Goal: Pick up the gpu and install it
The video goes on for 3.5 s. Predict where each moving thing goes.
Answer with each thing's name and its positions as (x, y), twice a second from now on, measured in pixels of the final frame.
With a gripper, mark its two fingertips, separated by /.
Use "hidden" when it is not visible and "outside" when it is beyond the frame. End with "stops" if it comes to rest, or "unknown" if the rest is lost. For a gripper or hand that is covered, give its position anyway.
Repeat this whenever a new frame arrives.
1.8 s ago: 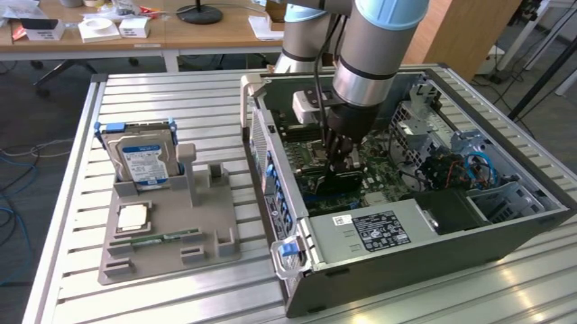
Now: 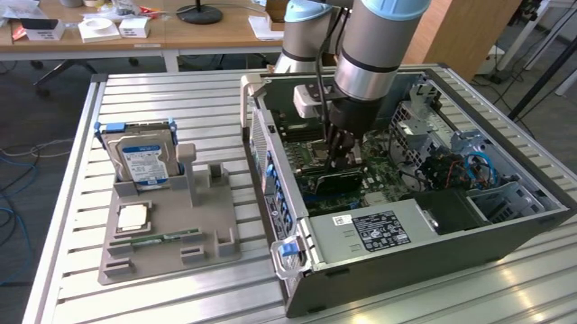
gripper: (330, 170)/(330, 170) (331, 165)/(332, 165) (333, 160)/(333, 160) (334, 158)/(334, 158) (335, 155)/(335, 156) (336, 151)/(336, 151) (337, 147)/(337, 147) (338, 144)/(338, 144)

